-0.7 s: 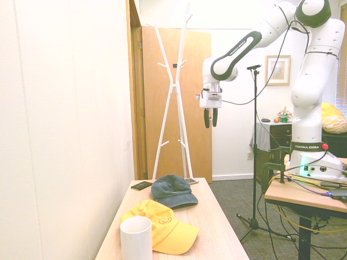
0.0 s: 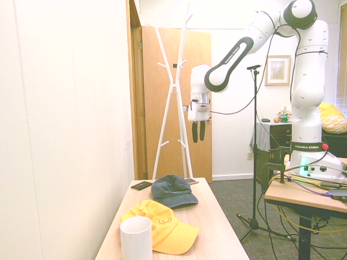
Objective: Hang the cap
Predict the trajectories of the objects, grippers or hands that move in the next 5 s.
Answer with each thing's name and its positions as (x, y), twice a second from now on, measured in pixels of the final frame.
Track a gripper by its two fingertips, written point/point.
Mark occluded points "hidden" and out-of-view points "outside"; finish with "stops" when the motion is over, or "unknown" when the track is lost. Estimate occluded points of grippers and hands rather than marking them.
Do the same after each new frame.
dark blue baseball cap: (174, 192) (174, 192) (174, 192) (174, 192) (174, 192) (175, 180) (176, 165) (176, 137) (178, 94) (185, 64) (198, 68)
white robot gripper with black fingers: (195, 142)/(202, 141) (187, 160)/(194, 157) (179, 178)/(185, 173) (178, 181)/(183, 177) (180, 181)/(182, 179) (179, 166)/(180, 164) (176, 146)/(178, 145) (176, 115)/(177, 114) (180, 71)/(181, 70) (187, 43)/(188, 42) (200, 49)/(201, 48)

